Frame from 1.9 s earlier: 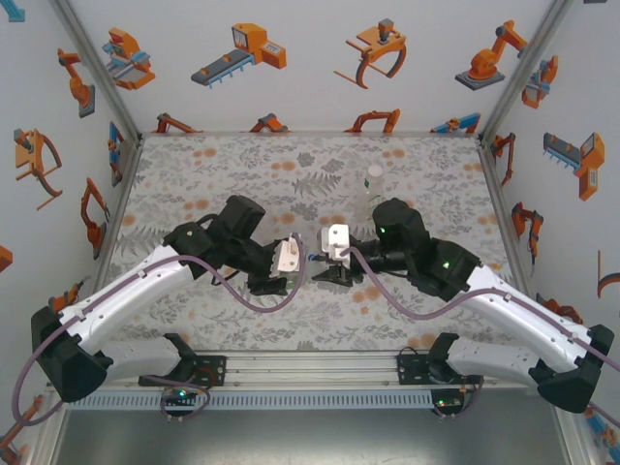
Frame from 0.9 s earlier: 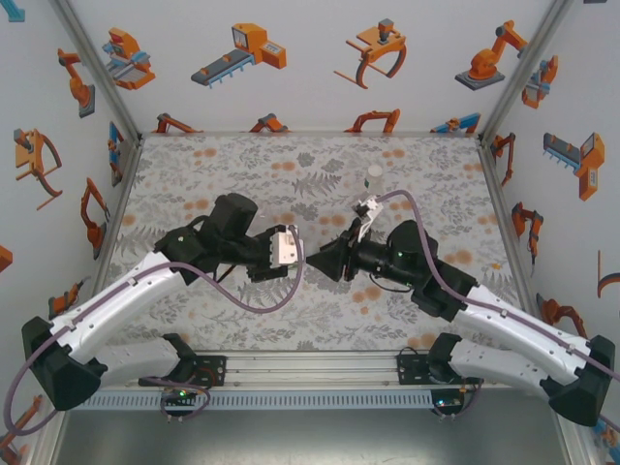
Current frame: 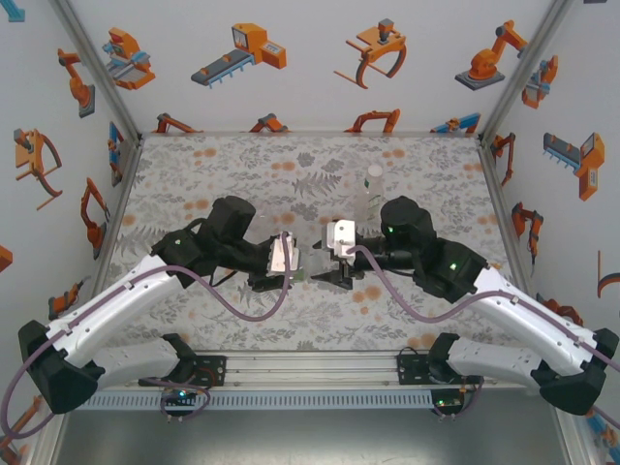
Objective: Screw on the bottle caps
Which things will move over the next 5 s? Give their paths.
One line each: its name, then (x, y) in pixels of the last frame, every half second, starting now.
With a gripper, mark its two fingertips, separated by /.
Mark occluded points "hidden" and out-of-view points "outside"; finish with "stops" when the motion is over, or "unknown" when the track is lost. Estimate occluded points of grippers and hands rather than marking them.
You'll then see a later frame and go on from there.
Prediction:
clear bottle with green label: (294, 264) (293, 262) (293, 260) (296, 238) (301, 220) (304, 224) (300, 252) (297, 258) (293, 253) (289, 251) (290, 248)
robot's left gripper: (304, 263)/(301, 285) (304, 263)/(300, 284) (302, 256)/(299, 288) (288, 225)/(295, 267) (286, 222)/(294, 264) (286, 221)/(294, 264) (296, 230)/(301, 271) (301, 243)/(302, 275) (298, 247)/(298, 266) (296, 244)/(297, 265) (295, 229)/(298, 273)
robot's right gripper: (306, 272)/(306, 245) (303, 268)/(303, 250) (303, 262)/(304, 245) (309, 232)/(315, 220) (317, 216)/(324, 205) (325, 207)/(334, 199) (319, 239)/(325, 227) (314, 243)/(318, 229) (311, 242)/(315, 227) (303, 238)/(307, 225) (305, 233)/(310, 221)

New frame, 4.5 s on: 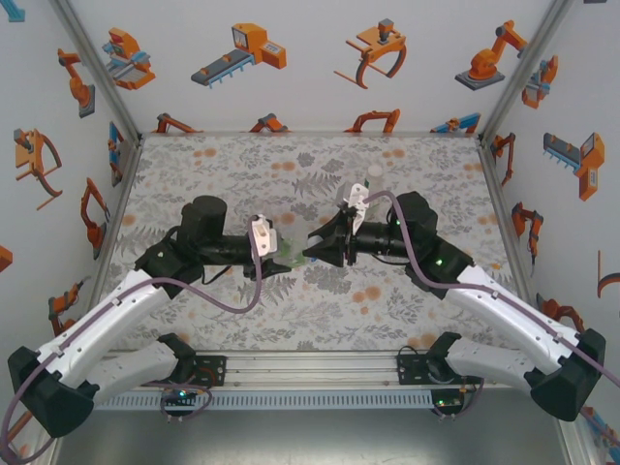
clear bottle with green label: (289, 251) (290, 248) (316, 222) (333, 209) (333, 203) stops
robot's left gripper: (296, 244)/(296, 265) (295, 229)/(298, 273) (286, 219)/(295, 262) (286, 218)/(296, 261) (286, 218)/(296, 261) (286, 217)/(296, 260) (265, 205)/(284, 244) (219, 182)/(252, 214) (225, 182)/(257, 214) (227, 183)/(258, 214) (232, 184)/(262, 215)
robot's right gripper: (303, 237)/(307, 225) (305, 233)/(310, 220) (314, 197)/(323, 189) (328, 181)/(337, 175) (322, 179)/(331, 173) (320, 174)/(332, 166) (302, 170)/(316, 159) (264, 202)/(280, 183) (241, 212)/(254, 187) (243, 218)/(254, 197) (247, 215)/(255, 199)

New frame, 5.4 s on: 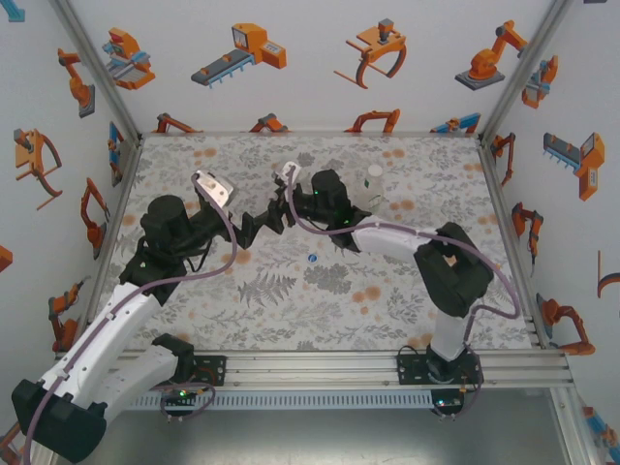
clear unlabelled bottle: (266, 219) (286, 220) (287, 228) (288, 236) (287, 233) (285, 229) (275, 213) (263, 195) (259, 195) stops
robot's left gripper: (237, 182)/(267, 209) (253, 180)/(275, 210) (284, 207)/(285, 250) (295, 224)/(291, 266) (294, 224)/(292, 258) (295, 226)/(293, 254) (284, 212)/(288, 235) (269, 190)/(278, 209) (263, 193)/(273, 213) stops
robot's right gripper: (254, 206)/(264, 188) (280, 210)/(292, 193) (298, 220)/(308, 196) (277, 240)/(280, 213) (273, 236)/(278, 209) (273, 231)/(278, 203) (286, 226)/(301, 192) (316, 206)/(342, 191) (300, 235)/(321, 226) (297, 241)/(314, 234) (299, 245)/(313, 240)

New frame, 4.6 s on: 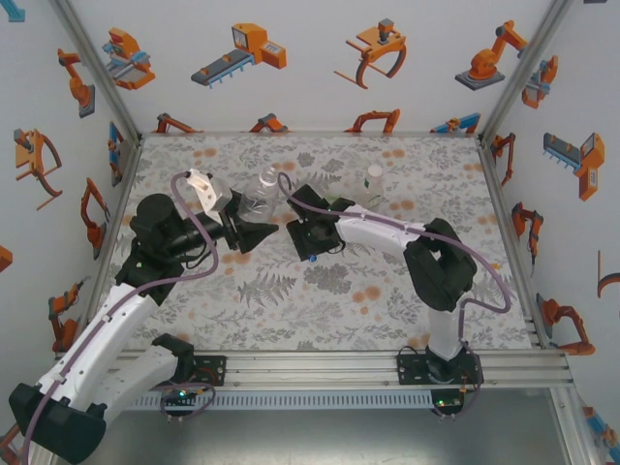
clear unlabelled bottle: (259, 199) (260, 200) (261, 201) (262, 201) (262, 201) (262, 201) (269, 212) (280, 232) (283, 242) (286, 251) (289, 259)
blue and white bottle cap: (312, 258) (312, 258) (312, 258) (312, 258) (312, 258) (313, 257) hidden (337, 231) (333, 239) (330, 248) (326, 256)
robot's left gripper: (264, 196)/(274, 216) (265, 197)/(275, 218) (265, 198)/(275, 218) (266, 198)/(275, 219) (266, 198)/(276, 219) (266, 199)/(276, 219) (274, 207)/(282, 230) (286, 226)/(291, 251) (293, 240)/(295, 265) (297, 249)/(297, 274) (299, 253)/(298, 278)
robot's right gripper: (298, 244)/(315, 237) (299, 246)/(312, 240) (301, 249)/(312, 244) (301, 248)/(311, 244) (299, 248)/(310, 243) (300, 245)/(310, 241) (307, 223)/(317, 217) (327, 226)/(334, 214) (330, 260)/(331, 242) (327, 260)/(329, 243) (320, 263)/(320, 245)

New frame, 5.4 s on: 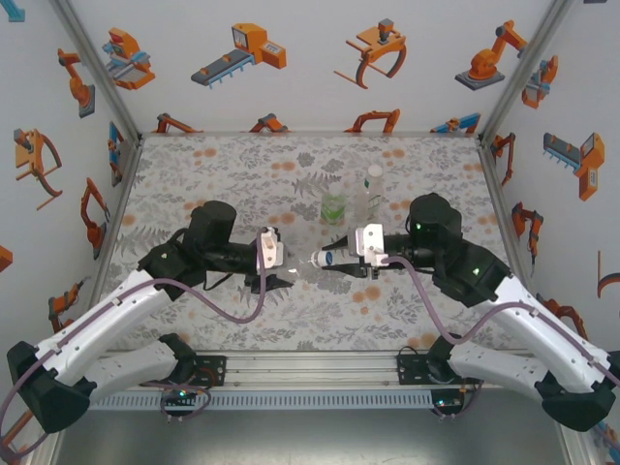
clear unlabelled bottle: (291, 262) (292, 265) (290, 263) (285, 258) (283, 253) (283, 251) (286, 252) (288, 252) (290, 257) stops
blue and white bottle cap: (325, 259) (327, 264) (325, 261) (319, 253) (315, 246) (314, 243) (317, 244) (320, 244) (322, 251) stops
robot's left gripper: (300, 256)/(298, 281) (301, 261)/(299, 286) (300, 258)/(298, 283) (293, 253)/(294, 278) (291, 245)/(293, 270) (288, 243)/(291, 267) (291, 243)/(295, 268) (294, 243)/(297, 268) (298, 250)/(298, 275) stops
robot's right gripper: (320, 266)/(319, 249) (321, 273)/(318, 256) (318, 270)/(316, 253) (310, 251)/(313, 236) (315, 224)/(322, 220) (319, 217)/(326, 220) (314, 216)/(325, 220) (321, 204)/(338, 202) (325, 250)/(330, 223) (322, 262)/(322, 235) (318, 259)/(318, 238)

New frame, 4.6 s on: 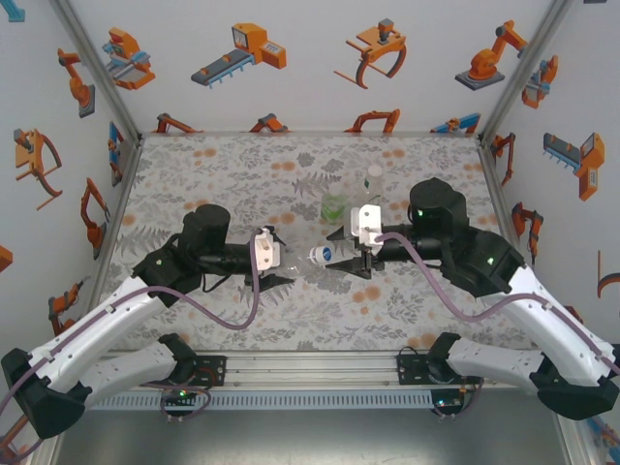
clear unlabelled bottle: (291, 259) (291, 259) (291, 258) (283, 249) (281, 245) (286, 242) (290, 246) (294, 250) (298, 252) (298, 250) (298, 247)
blue and white bottle cap: (323, 255) (323, 254) (322, 252) (314, 239) (311, 235) (316, 232) (314, 234) (313, 236) (312, 237) (313, 233) (315, 229)
robot's left gripper: (299, 252)/(299, 277) (299, 251)/(299, 277) (298, 251)/(298, 276) (289, 241)/(293, 266) (287, 236)/(292, 260) (291, 233)/(296, 258) (300, 232)/(304, 258) (313, 246)/(307, 275) (314, 252)/(307, 280) (312, 244)/(309, 273) (310, 232)/(311, 259)
robot's right gripper: (321, 261)/(321, 236) (318, 259)/(318, 238) (316, 254)/(317, 238) (312, 226)/(319, 219) (313, 214)/(323, 215) (322, 209)/(338, 200) (335, 224)/(345, 196) (320, 245)/(320, 210) (322, 239)/(320, 218) (322, 237)/(321, 216) (319, 219)/(322, 200)

